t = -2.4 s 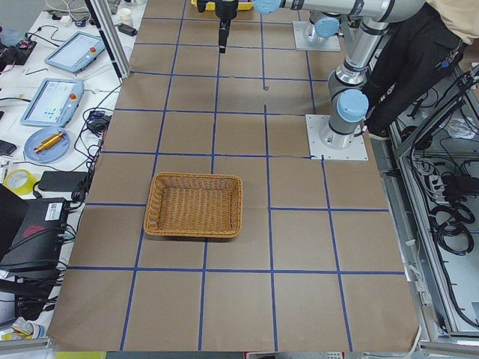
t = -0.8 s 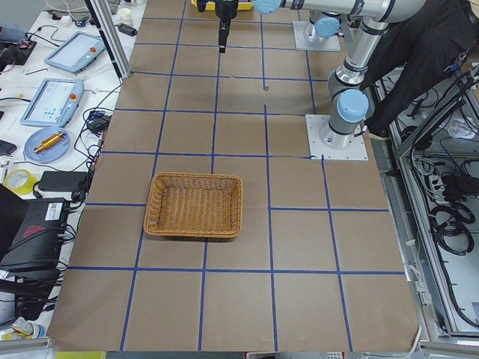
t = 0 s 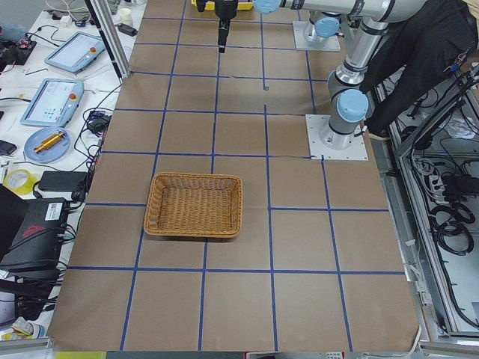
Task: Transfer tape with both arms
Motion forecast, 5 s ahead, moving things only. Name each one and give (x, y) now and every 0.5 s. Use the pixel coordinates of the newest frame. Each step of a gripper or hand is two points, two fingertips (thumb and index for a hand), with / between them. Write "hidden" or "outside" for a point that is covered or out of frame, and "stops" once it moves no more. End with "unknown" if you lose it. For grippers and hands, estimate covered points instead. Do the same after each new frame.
robot's right gripper: outside outside outside outside outside (222, 4)/outside (224, 5)/outside outside outside (211, 6)/(212, 3) (210, 39)/(211, 36)

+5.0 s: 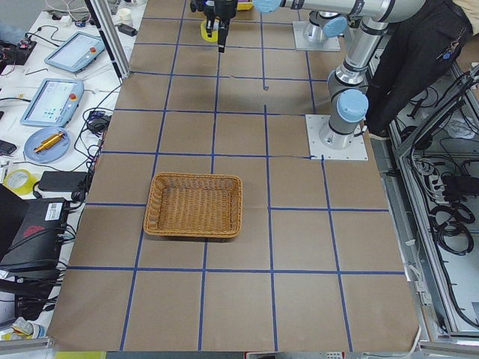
yellow tape roll: (211, 31) (216, 52) (220, 68) (220, 71) stops
robot's left gripper: (221, 53)/(224, 39) (221, 53)/(224, 39) (221, 53)/(224, 39) (221, 53)/(224, 39) (221, 54)/(223, 39) (220, 55)/(222, 40) (212, 60)/(214, 45) (214, 64)/(217, 50) (218, 71)/(221, 57) (217, 78)/(220, 64) (220, 82)/(223, 68)
robot's right gripper: (210, 38)/(211, 36) (216, 62)/(216, 60) (219, 75)/(220, 72) (217, 77)/(219, 71) (212, 49)/(215, 39) (206, 14)/(211, 2) outside outside outside outside outside

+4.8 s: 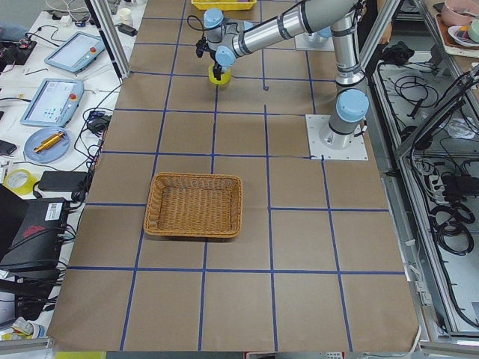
yellow tape roll: (219, 73) (219, 73) (218, 73) (209, 84) (200, 96) (195, 135) (191, 173) (190, 183) (189, 194) (189, 200) (189, 200)
human hand on the right: (382, 41)/(380, 44) outside outside outside (417, 162)/(420, 168) (430, 235)/(434, 241) (443, 304)/(448, 311) outside outside outside outside
robot's left gripper: (219, 80)/(222, 67) (218, 84)/(221, 71) (218, 81)/(218, 78) (208, 80)/(208, 77) (197, 105)/(198, 102) (190, 148)/(192, 144) (180, 189)/(183, 185) (176, 208)/(180, 204) (178, 210)/(184, 203) (170, 199)/(185, 181) (177, 128)/(187, 110)

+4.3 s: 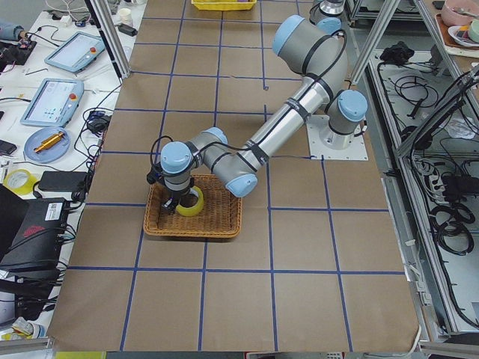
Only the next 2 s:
robot's left gripper: (174, 211)/(186, 196) (170, 159)/(183, 141) (189, 90)/(194, 73) (212, 58)/(212, 43) (219, 56)/(219, 41)

